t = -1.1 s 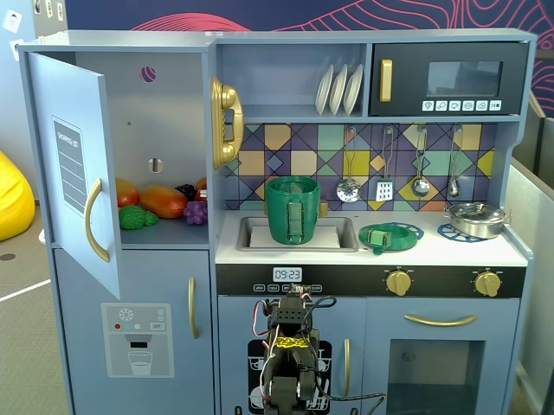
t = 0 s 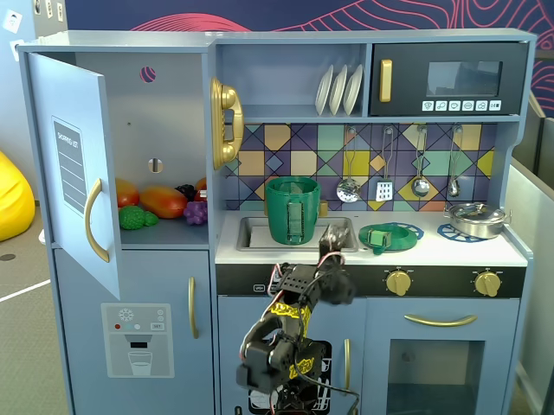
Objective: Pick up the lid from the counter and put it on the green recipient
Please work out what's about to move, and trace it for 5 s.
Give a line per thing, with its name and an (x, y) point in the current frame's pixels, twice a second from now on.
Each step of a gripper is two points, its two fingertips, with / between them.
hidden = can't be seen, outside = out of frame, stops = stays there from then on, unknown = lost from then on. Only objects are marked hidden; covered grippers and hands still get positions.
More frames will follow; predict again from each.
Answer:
green round lid: (388, 237) (388, 237) (388, 237) (375, 215) (362, 193) (350, 171) (310, 168) (294, 174) (293, 182) stops
black robot gripper: (351, 278)/(338, 276) (383, 241)/(361, 246) (389, 237)/(370, 237) (377, 216)/(359, 216) (365, 195)/(348, 194) (353, 174)/(338, 173) (318, 171)/(302, 171) (305, 176)/(288, 176) (307, 182)/(287, 182) (312, 180)/(287, 180) (309, 230)/(290, 230)

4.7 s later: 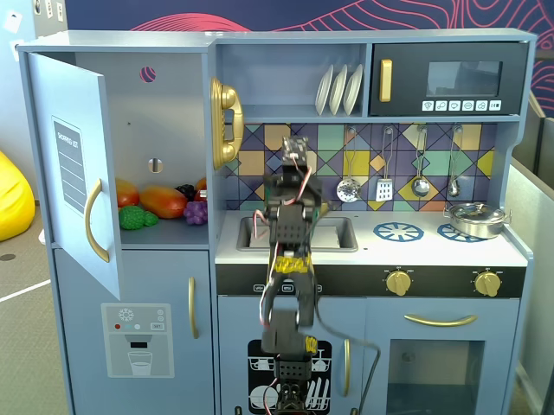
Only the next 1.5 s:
black robot gripper: (313, 179)/(287, 179) (305, 264)/(292, 264) (299, 304)/(292, 304) (298, 309)/(293, 309)

